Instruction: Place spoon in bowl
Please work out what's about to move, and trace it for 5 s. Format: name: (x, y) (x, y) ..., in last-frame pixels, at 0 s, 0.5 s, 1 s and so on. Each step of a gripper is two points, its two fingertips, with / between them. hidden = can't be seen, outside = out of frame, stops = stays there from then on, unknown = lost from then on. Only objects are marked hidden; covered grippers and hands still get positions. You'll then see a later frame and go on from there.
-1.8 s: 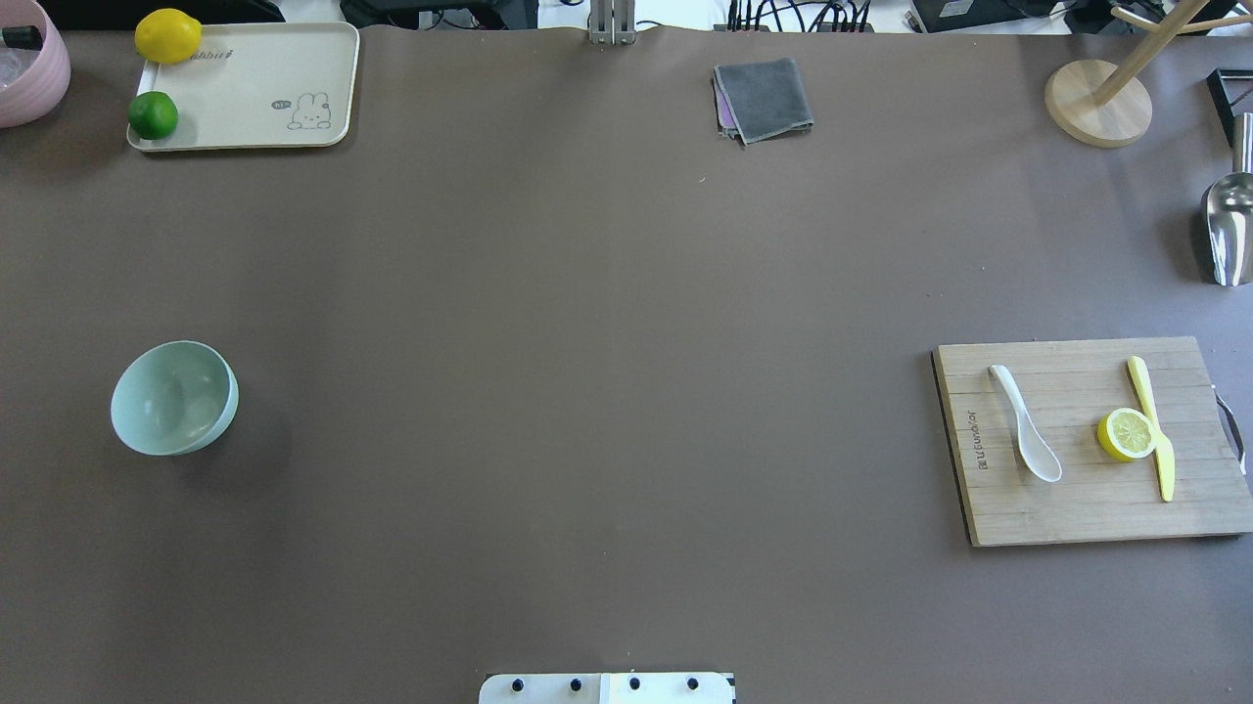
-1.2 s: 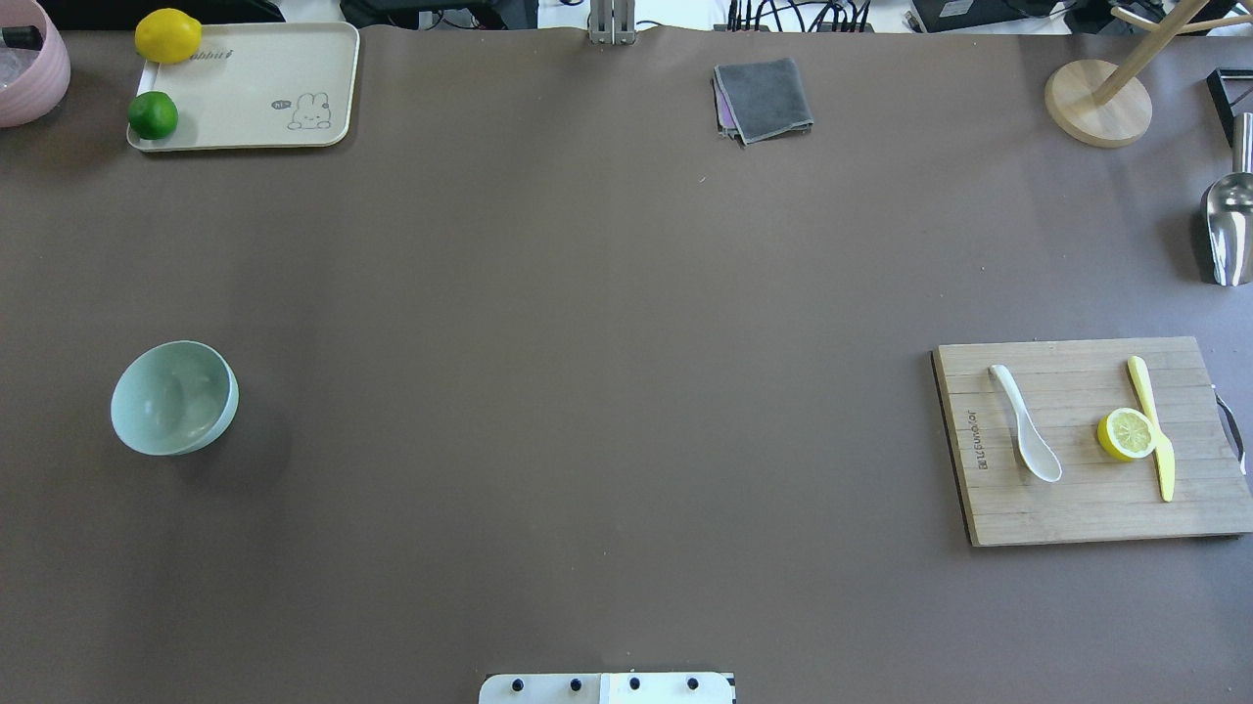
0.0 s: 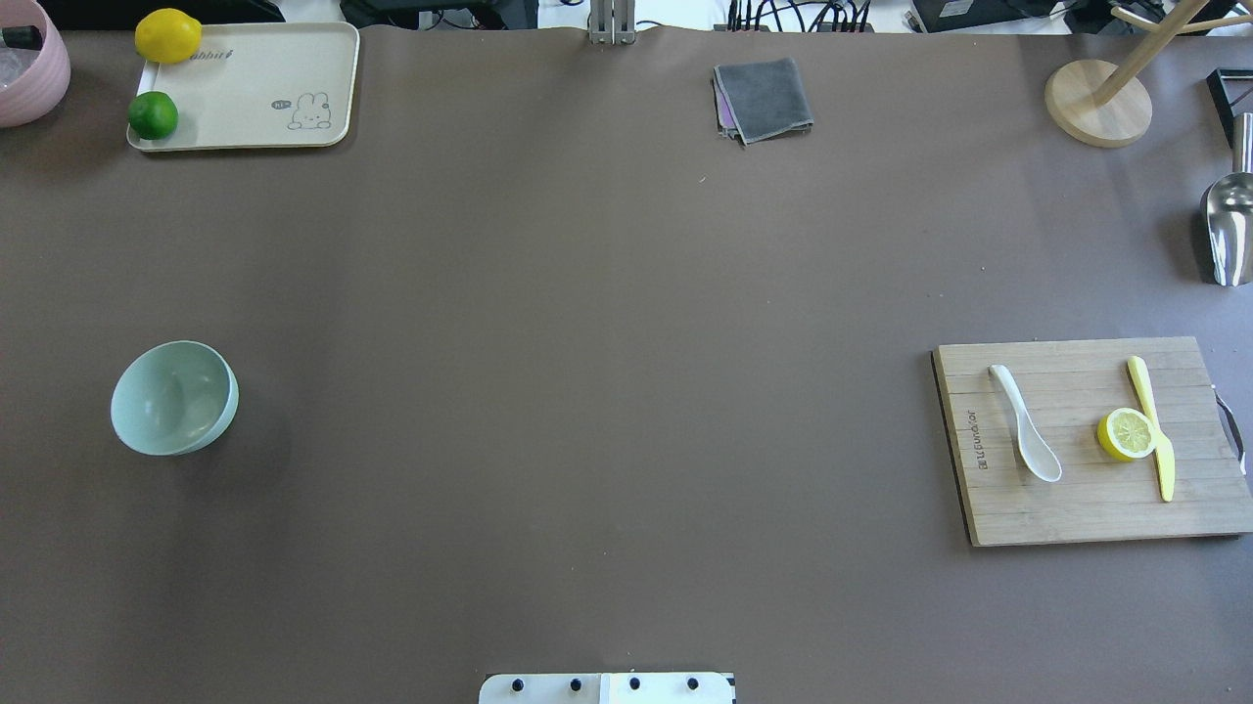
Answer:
mint green bowl: (174, 397) (174, 397) (174, 397) (174, 397) (174, 397) (175, 397) (214, 380) (253, 364) (347, 355) (490, 355) (594, 356)
robot's left gripper: outside outside outside outside (45, 307)/(106, 319) (107, 347)/(165, 363) (138, 376)/(174, 387) (185, 379)/(187, 380) (328, 324)/(331, 324) (466, 335)/(469, 335) (550, 357)/(554, 357)
robot's right gripper: outside outside outside outside (1235, 329)/outside (1210, 338)/outside (1207, 341)/outside (1205, 340)/outside (1132, 328)/(1192, 323) (1040, 359)/(1102, 351) (1002, 376)/(1064, 366)

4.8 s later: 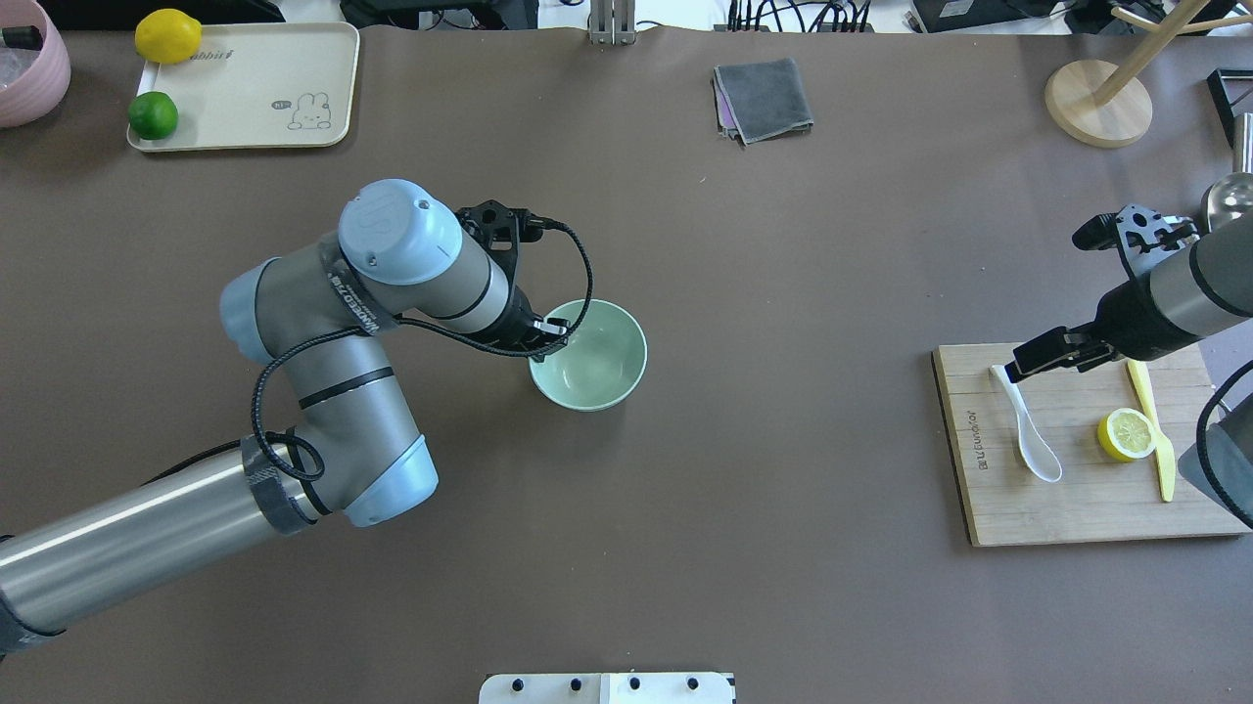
mint green bowl: (589, 354) (605, 360) (616, 364) stops
white soup spoon: (1028, 428) (1028, 428) (1028, 428) (1028, 428) (1028, 428) (1029, 428) (973, 404) (830, 370) (709, 355) (628, 346) (623, 360)
robot's left gripper: (535, 353)/(538, 353) (560, 361)/(564, 361) (565, 366)/(569, 366) (566, 367)/(570, 367) (547, 366)/(583, 368) (534, 359)/(593, 362) (464, 346)/(525, 350) (319, 343)/(375, 352) (242, 337)/(303, 349) stops
robot's right gripper: (1010, 374)/(1073, 364) (995, 381)/(1058, 370) (993, 391)/(1052, 379) (990, 401)/(1042, 389) (994, 404)/(1032, 395) (1004, 403)/(1016, 400) (958, 375)/(969, 372) (815, 329)/(828, 330) (694, 314)/(707, 320) (646, 307)/(658, 315) (633, 293)/(681, 326)

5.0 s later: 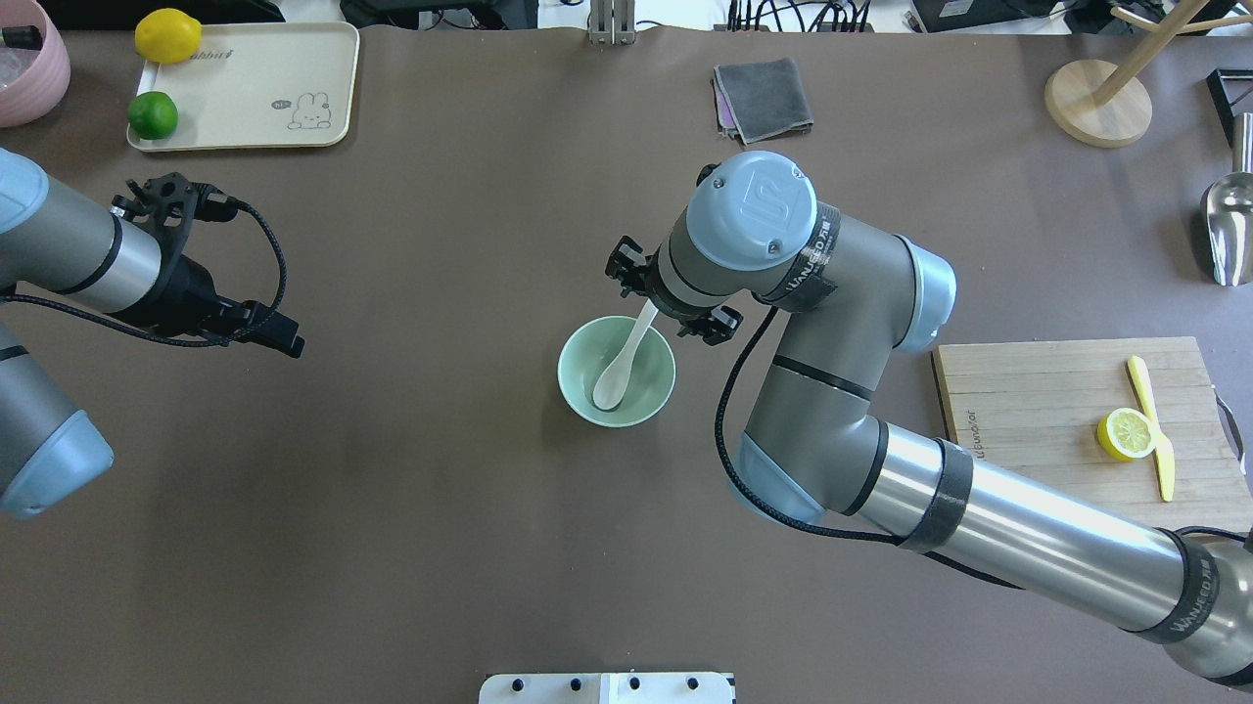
robot's left gripper: (233, 338)/(298, 349) (196, 326)/(263, 336) (28, 286)/(92, 303) outside outside outside outside outside stops
robot's right gripper: (633, 293)/(680, 326) (746, 283)/(815, 319) (976, 283)/(1053, 302) (1199, 306)/outside outside outside outside outside outside outside outside

